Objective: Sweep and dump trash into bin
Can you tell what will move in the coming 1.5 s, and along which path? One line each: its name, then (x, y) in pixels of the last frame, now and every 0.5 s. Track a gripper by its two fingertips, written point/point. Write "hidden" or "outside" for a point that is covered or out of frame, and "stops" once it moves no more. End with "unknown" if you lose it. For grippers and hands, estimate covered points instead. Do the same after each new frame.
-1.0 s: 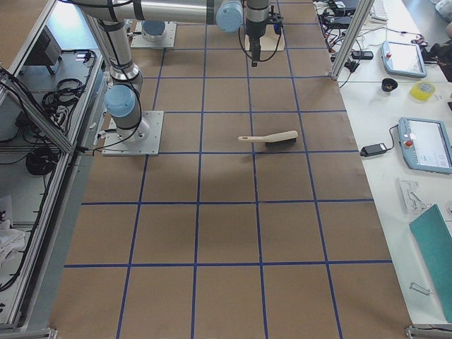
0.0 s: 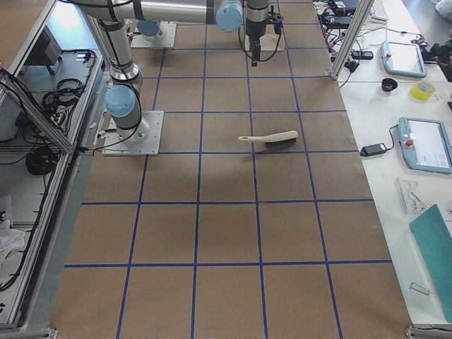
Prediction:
robot's left gripper: outside outside outside outside/(245, 1)

